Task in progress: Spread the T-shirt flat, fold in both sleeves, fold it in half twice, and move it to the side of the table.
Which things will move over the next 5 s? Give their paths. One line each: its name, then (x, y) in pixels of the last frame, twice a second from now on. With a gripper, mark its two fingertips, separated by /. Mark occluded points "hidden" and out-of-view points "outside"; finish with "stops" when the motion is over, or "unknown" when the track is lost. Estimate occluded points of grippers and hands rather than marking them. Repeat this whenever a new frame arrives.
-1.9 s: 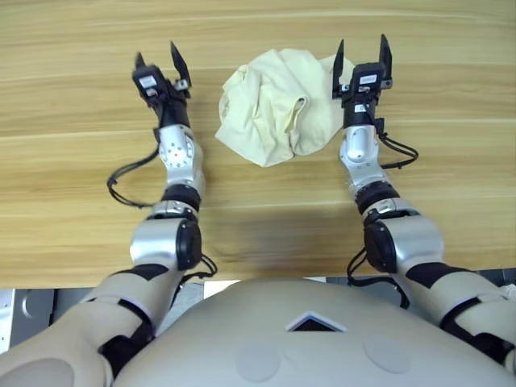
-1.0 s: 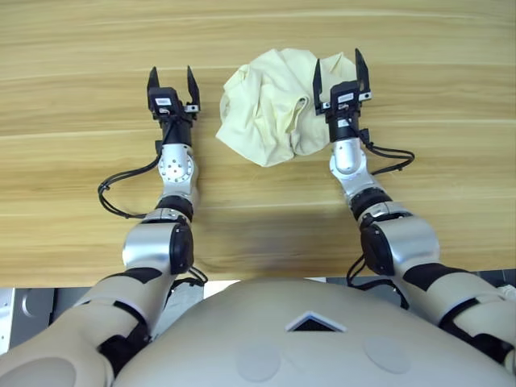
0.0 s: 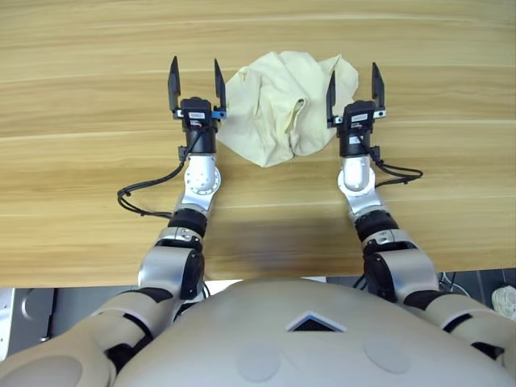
pale yellow T-shirt: (285, 105) (285, 105) (285, 106) (285, 106) (285, 106) (285, 106) (285, 104) (285, 107) (312, 129) (302, 68) (281, 38)
left gripper: (176, 56)/(215, 58) (217, 114)/(238, 132) (252, 135)/(263, 165) (237, 129)/(251, 160) (236, 129)/(251, 160) (240, 136)/(251, 159) (248, 135)/(251, 145) (246, 144)/(247, 149) (182, 116)/(185, 119) outside outside
right gripper: (334, 70)/(374, 62) (350, 115)/(375, 94) (343, 130)/(358, 102) (318, 150)/(331, 122) (330, 136)/(341, 104) (326, 137)/(331, 110) (329, 127)/(328, 114) (330, 135)/(327, 125) (409, 89)/(409, 82) outside outside

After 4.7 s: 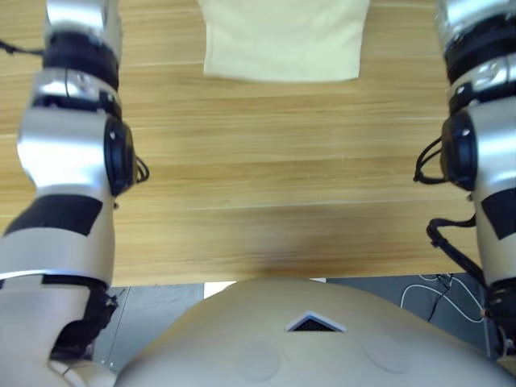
pale yellow T-shirt: (283, 18) (279, 52) (276, 78) (277, 87) (278, 90) (280, 96) (282, 108) (289, 115) stops
left gripper: outside outside (173, 116)/(176, 120) (168, 148)/(178, 155) (150, 120)/(168, 127) (139, 85)/(165, 94) (137, 75)/(170, 91) (131, 105)/(158, 124) (162, 141)/(176, 163) (180, 144)/(189, 167) (190, 132)/(196, 155)
right gripper: outside outside (375, 124)/(374, 115) (368, 147)/(377, 133) (321, 148)/(332, 127) (287, 152)/(294, 131) (284, 166)/(288, 148) (308, 142)/(321, 119) (322, 97)/(345, 69) (333, 82)/(358, 54) (336, 88)/(359, 62)

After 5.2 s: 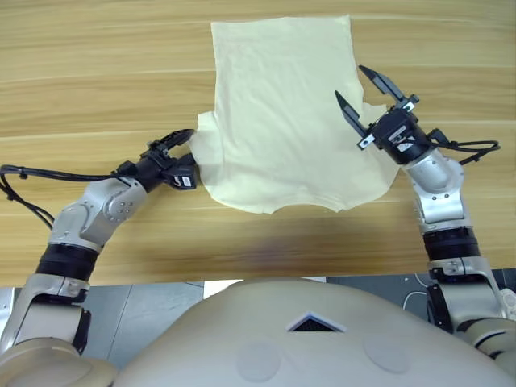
left gripper: (195, 130)/(199, 153) (187, 131)/(190, 138) (176, 137)/(182, 149) (164, 144)/(174, 160) (193, 135)/(198, 157) (191, 135)/(195, 151) (201, 135)/(202, 146) (210, 135)/(209, 142) (235, 131)/(231, 141) (251, 124)/(246, 135) (260, 124)/(260, 139)
right gripper: (335, 90)/(359, 65) (340, 91)/(364, 66) (344, 92)/(369, 69) (348, 94)/(373, 71) (347, 104)/(372, 82) (350, 106)/(373, 85) (352, 106)/(375, 84) (353, 105)/(377, 84) (350, 108)/(374, 87) (346, 110)/(370, 89) (360, 105)/(387, 83)

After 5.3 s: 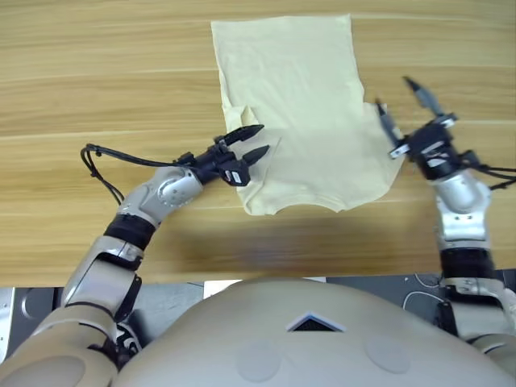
left gripper: (264, 126)/(269, 146) (230, 109)/(243, 130) (217, 95)/(234, 117) (218, 96)/(234, 118) (219, 97)/(236, 119) (220, 99)/(236, 120) (224, 105)/(239, 125) (228, 108)/(242, 128) (229, 108)/(243, 129) (220, 126)/(231, 148) (214, 159)/(218, 182)
right gripper: (377, 99)/(405, 77) (431, 131)/(450, 113) (415, 153)/(423, 138) (406, 142)/(408, 127) (405, 134)/(404, 126) (400, 136)/(398, 128) (389, 125)/(387, 117) (370, 128)/(367, 119) (352, 135)/(352, 127) (367, 136)/(377, 123) (396, 146)/(409, 126)

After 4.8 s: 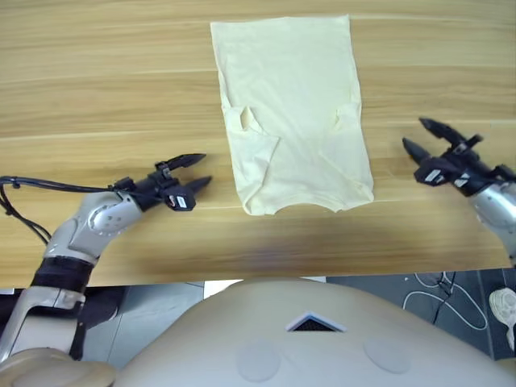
pale yellow T-shirt: (292, 114) (291, 114) (291, 115) (289, 118) (287, 120) (284, 119) (282, 100) (279, 81) (272, 76) (272, 78) (273, 110)
left gripper: (206, 154)/(212, 177) (226, 165)/(228, 191) (247, 177)/(244, 206) (247, 188)/(243, 210) (241, 199)/(238, 212) (234, 191)/(232, 197) (220, 108)/(221, 116) (206, 25)/(210, 34) (194, 23)/(201, 31) (187, 24)/(202, 43) (155, 31)/(174, 45)
right gripper: (403, 138)/(419, 119) (385, 157)/(394, 137) (367, 176)/(369, 156) (363, 185)/(363, 169) (363, 191)/(361, 180) (363, 181)/(361, 173) (361, 104)/(363, 96) (360, 27)/(364, 19) (339, 25)/(345, 16) (326, 25)/(339, 3) (351, 74)/(366, 52)

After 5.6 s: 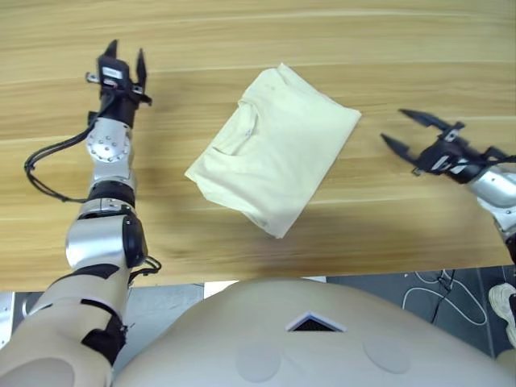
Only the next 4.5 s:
pale yellow T-shirt: (274, 149) (269, 144) (231, 134) (233, 135) (236, 136) (240, 136) (244, 136) (248, 136) (252, 136) (252, 137)
left gripper: (116, 40)/(141, 48) (274, 105)/(272, 126) (197, 94)/(214, 109) (185, 83)/(204, 98) (174, 72)/(194, 86) (169, 68)/(189, 82) (188, 91)/(203, 107) (206, 114)/(218, 131) (220, 131)/(228, 149) (213, 123)/(223, 141)
right gripper: (381, 134)/(399, 110) (357, 85)/(383, 60) (314, 146)/(327, 123) (308, 161)/(320, 138) (302, 176)/(312, 153) (297, 187)/(307, 164) (297, 183)/(307, 160) (298, 180)/(308, 157) (294, 182)/(303, 160) (271, 211)/(273, 187)

